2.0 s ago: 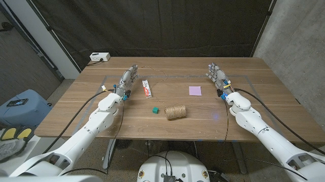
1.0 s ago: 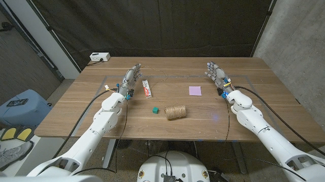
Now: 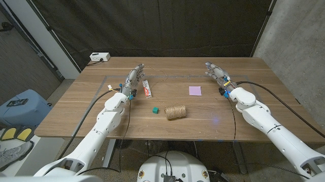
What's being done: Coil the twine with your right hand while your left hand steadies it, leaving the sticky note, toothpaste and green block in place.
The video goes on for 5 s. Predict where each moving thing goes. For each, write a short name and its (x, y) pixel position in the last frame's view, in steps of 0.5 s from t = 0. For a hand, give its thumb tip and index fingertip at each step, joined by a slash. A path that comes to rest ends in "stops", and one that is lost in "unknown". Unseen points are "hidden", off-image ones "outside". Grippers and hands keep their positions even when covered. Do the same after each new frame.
right robot hand: (206, 73)/(206, 63) (206, 73)/(204, 64) (205, 72)/(202, 63) (205, 70)/(200, 63) (200, 66)/(197, 64) (194, 67)/(197, 62) (193, 69)/(195, 63) (191, 72)/(194, 64) (190, 76)/(193, 66) (190, 80)/(192, 68) (189, 84)/(190, 71)

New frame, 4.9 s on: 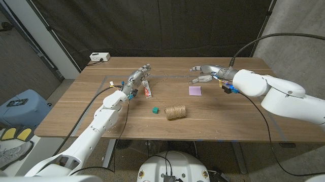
right robot hand: (189, 83)/(190, 70) (189, 88)/(188, 74) (188, 93)/(186, 78) (187, 96)/(184, 82) (186, 99)/(183, 85) (182, 102)/(181, 87) (179, 103)/(179, 90) (178, 105)/(178, 92) (176, 106)/(177, 94) (176, 108)/(176, 96) (176, 112)/(176, 99)

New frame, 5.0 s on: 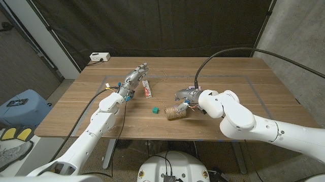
right robot hand: (176, 112)/(176, 99) (177, 113)/(176, 100) (179, 114)/(177, 102) (179, 115)/(178, 103) (179, 117)/(178, 104) (180, 119)/(178, 104) (180, 120)/(178, 105) (180, 119)/(178, 105) (180, 119)/(177, 104) (179, 117)/(177, 103) (179, 116)/(176, 102)

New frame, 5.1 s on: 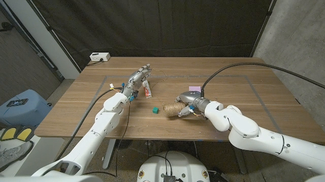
spool of brown twine: (174, 109) (175, 106) (176, 103) (177, 100) (177, 98) (177, 95) (176, 93) (177, 90) (179, 88) (181, 85) (183, 82)
left robot hand: (150, 74)/(149, 65) (151, 73)/(150, 64) (151, 72)/(151, 63) (152, 71)/(151, 62) (153, 71)/(153, 61) (154, 70)/(154, 60) (155, 70)/(156, 60) (157, 70)/(158, 60) (159, 70)/(161, 60) (162, 70)/(164, 61) (163, 71)/(167, 61)
right robot hand: (179, 116)/(176, 102) (180, 112)/(177, 98) (181, 109)/(179, 95) (182, 107)/(180, 93) (182, 105)/(180, 90) (181, 102)/(180, 88) (181, 100)/(179, 85) (182, 97)/(180, 83) (184, 95)/(182, 80) (185, 92)/(184, 78) (187, 89)/(186, 75)

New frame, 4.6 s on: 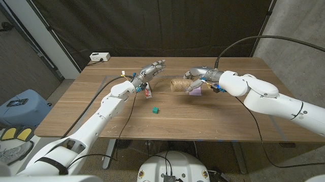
spool of brown twine: (181, 85) (183, 81) (185, 78) (187, 74) (187, 72) (188, 70) (189, 68) (189, 66) (189, 65) (189, 63) (187, 61)
left robot hand: (162, 70)/(165, 61) (164, 71)/(167, 61) (166, 71)/(170, 61) (168, 71)/(173, 61) (170, 71)/(176, 62) (172, 72)/(178, 63) (172, 73)/(178, 65) (173, 74)/(178, 67) (174, 74)/(179, 68) (175, 74)/(181, 69) (176, 74)/(183, 70)
right robot hand: (186, 92)/(184, 77) (187, 88)/(186, 74) (189, 85)/(188, 71) (191, 81)/(190, 68) (192, 79)/(191, 65) (192, 77)/(192, 64) (192, 76)/(192, 62) (192, 74)/(193, 60) (192, 72)/(193, 58) (192, 71)/(192, 57) (190, 69)/(191, 55)

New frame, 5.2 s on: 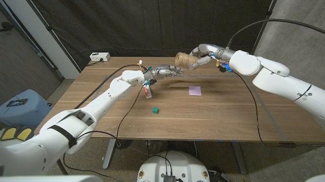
spool of brown twine: (186, 61) (186, 60) (187, 59) (187, 59) (187, 59) (187, 58) (187, 56) (187, 54) (188, 53) stops
left robot hand: (177, 74)/(183, 70) (178, 75)/(185, 71) (179, 75)/(185, 72) (179, 76)/(185, 73) (180, 76)/(185, 74) (181, 76)/(187, 75) (182, 77)/(188, 75) (182, 77)/(188, 76) (183, 78)/(189, 76) stops
right robot hand: (190, 69)/(190, 55) (189, 68)/(190, 54) (190, 68)/(191, 53) (190, 67)/(191, 53) (190, 67)/(191, 53) (190, 66)/(191, 52) (190, 65)/(191, 50) (190, 63)/(191, 49) (190, 61)/(191, 48) stops

